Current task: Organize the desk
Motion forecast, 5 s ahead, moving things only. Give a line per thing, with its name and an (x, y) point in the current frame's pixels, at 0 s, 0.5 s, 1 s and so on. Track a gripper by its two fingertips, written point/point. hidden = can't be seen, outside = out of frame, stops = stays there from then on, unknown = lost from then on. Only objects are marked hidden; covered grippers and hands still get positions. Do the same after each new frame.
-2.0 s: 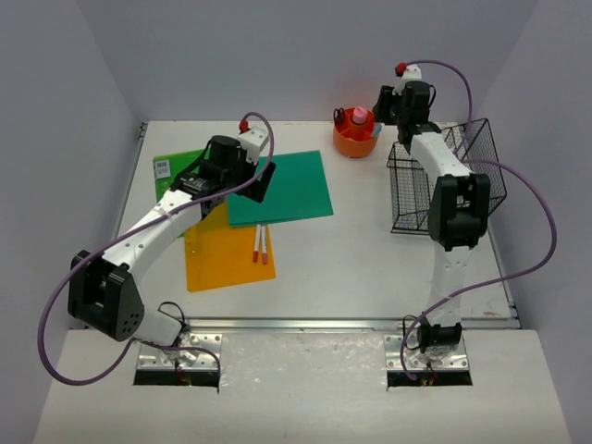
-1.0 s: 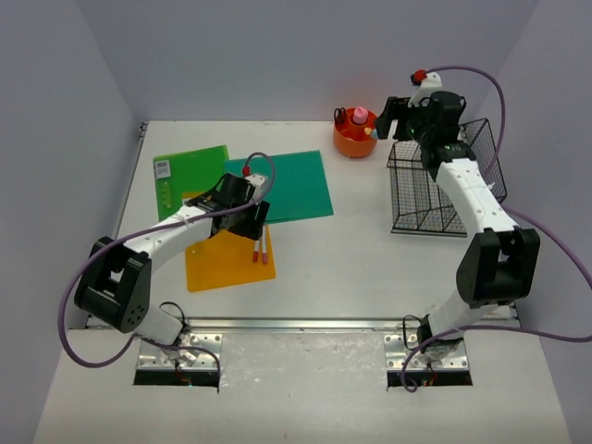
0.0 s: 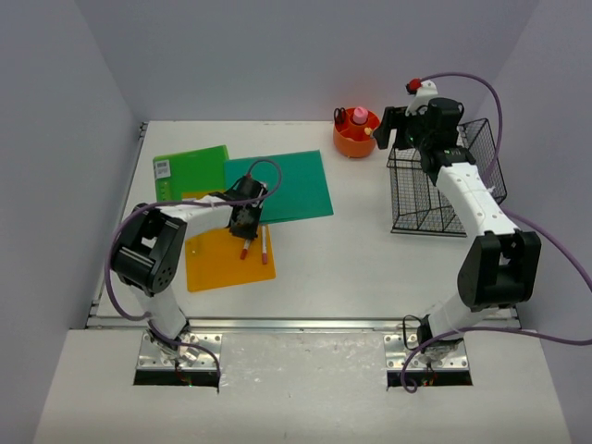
white marker with red cap: (248, 241) (253, 224) (258, 206) (264, 189) (276, 176) hidden (368, 90) (373, 96) (371, 109) (368, 117) (368, 117)
robot's left gripper: (249, 238)/(250, 239) (251, 177)/(252, 177) (260, 189)/(261, 188) (262, 190)/(263, 189) (251, 196)/(268, 176) (217, 158)/(241, 148) (212, 160)/(238, 151) (207, 161)/(234, 153) (205, 161)/(233, 154) (206, 176)/(235, 173) (260, 220)/(268, 223)
robot's right gripper: (374, 131)/(398, 128) (306, 187)/(318, 153) (266, 224)/(263, 203) (255, 212)/(254, 207) (254, 198)/(254, 196) (344, 75)/(346, 73) (372, 71)/(374, 71) (380, 69)/(382, 69) (374, 90)/(376, 90) (362, 89)/(380, 89) (369, 82)/(393, 78)

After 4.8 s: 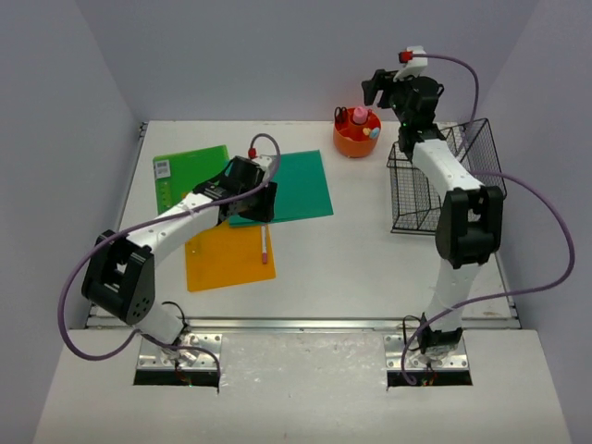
white marker with pink cap: (264, 244) (262, 244) (267, 243) (278, 215) (283, 200) (284, 199) (315, 161) (381, 81) (378, 101) (375, 106) (373, 111)
robot's left gripper: (258, 211)/(270, 215) (258, 239)/(265, 241) (268, 238)/(269, 238) (282, 194)/(283, 194) (284, 199)/(285, 199) (280, 200)/(281, 199) (245, 188)/(267, 176) (231, 182)/(256, 173) (221, 182)/(248, 175) stops
robot's right gripper: (365, 82)/(387, 79) (370, 120)/(396, 112) (352, 151)/(375, 126) (303, 241)/(297, 209) (273, 235)/(269, 220) (266, 209)/(266, 208) (302, 130)/(304, 127) (393, 46)/(395, 45) (382, 78)/(384, 78) (378, 83)/(380, 83) (364, 93)/(377, 92)

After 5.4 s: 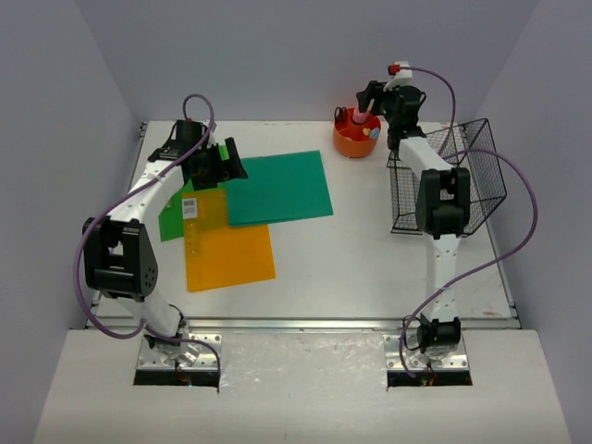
teal folder: (277, 188) (277, 188) (277, 188) (278, 187) (286, 189) (294, 192) (294, 192) (291, 192) (285, 191) (280, 191) (293, 204)
robot's left gripper: (217, 184)/(245, 177) (209, 185)/(231, 177) (220, 193)/(237, 187) (228, 193)/(242, 186) (241, 190)/(242, 189) (241, 194)/(241, 194) (231, 200)/(241, 196) (234, 210)/(244, 203) (235, 209)/(244, 202) (234, 206)/(234, 206) (235, 213)/(235, 213)
robot's right gripper: (357, 92)/(375, 90) (335, 93)/(349, 85) (331, 178)/(342, 180) (321, 197)/(331, 198) (302, 222)/(302, 222) (298, 222)/(303, 220) (322, 186)/(338, 184) (335, 196)/(354, 197) (331, 197)/(332, 198) (328, 199)/(328, 199) (311, 196)/(319, 196)

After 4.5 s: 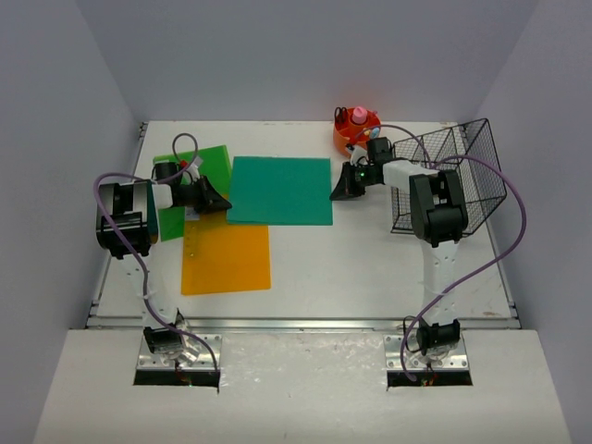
teal folder: (280, 191) (293, 204) (297, 217) (297, 226) (301, 229) (304, 228) (304, 229) (305, 231) (311, 238) (317, 244) (316, 241)
robot's left gripper: (233, 206)/(233, 206) (237, 216)/(237, 216) (242, 228)/(242, 228) (238, 224)/(238, 224) (243, 223)/(243, 223) (248, 219)/(248, 219) (274, 264)/(274, 264) (279, 271)/(279, 271) stops
robot's right gripper: (328, 199)/(328, 199) (306, 194)/(314, 194) (292, 162)/(298, 151) (294, 202)/(299, 195) (292, 195)/(296, 187) (300, 197)/(305, 185) (299, 197)/(303, 185) (304, 210)/(303, 193) (316, 211)/(316, 207) (323, 212)/(323, 211) (316, 209)/(317, 208)

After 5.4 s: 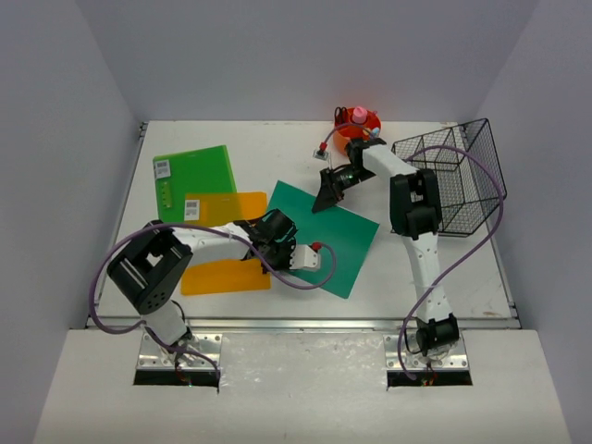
teal folder: (315, 239) (312, 235) (308, 217) (302, 198) (299, 167) (294, 146) (287, 140) (284, 147) (281, 168) (286, 195) (295, 209)
robot's left gripper: (281, 268)/(281, 268) (281, 261)/(281, 262) (270, 195)/(283, 220) (220, 165)/(238, 172) (226, 180)/(235, 179) (249, 163)/(257, 163) (244, 156)/(253, 154) (259, 142)/(260, 142) (263, 170)/(263, 170) (272, 201)/(272, 201) (272, 205)/(272, 205)
robot's right gripper: (311, 213)/(312, 213) (306, 213)/(306, 213) (301, 205)/(301, 205) (303, 177)/(304, 176) (307, 143)/(309, 142) (301, 132)/(302, 132) (303, 119)/(303, 119) (296, 120)/(297, 120) (336, 114)/(343, 109) (333, 148)/(336, 119) (315, 195)/(308, 165)

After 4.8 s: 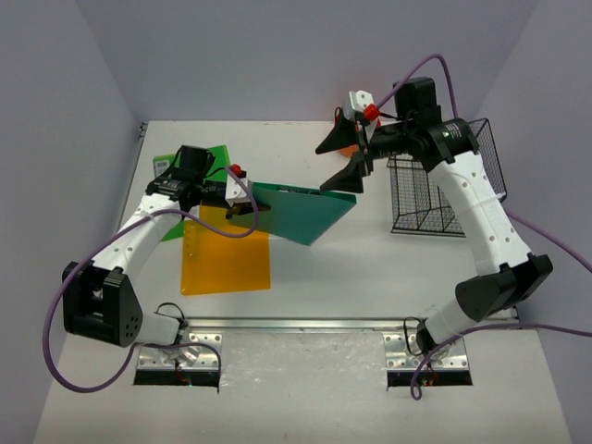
teal folder: (294, 209) (295, 208) (299, 209) (316, 192) (423, 123) (483, 116) (471, 120) (476, 126) (483, 132) (486, 135) (479, 132)
robot's left gripper: (271, 207)/(271, 207) (273, 206)/(273, 206) (273, 203)/(273, 206) (251, 160)/(266, 189) (225, 135)/(254, 142) (233, 146)/(259, 148) (235, 147)/(261, 148) (234, 155)/(260, 156) (235, 157)/(261, 158) (237, 158)/(262, 158) (265, 148)/(286, 163)
robot's right gripper: (321, 186)/(316, 154) (303, 204)/(296, 178) (296, 193)/(296, 191) (322, 173)/(323, 170) (429, 113)/(433, 110) (488, 103)/(493, 101) (472, 99)/(476, 97) (495, 127)/(499, 126) (498, 133)/(502, 133) (500, 135)/(503, 135) (480, 133)/(484, 132)

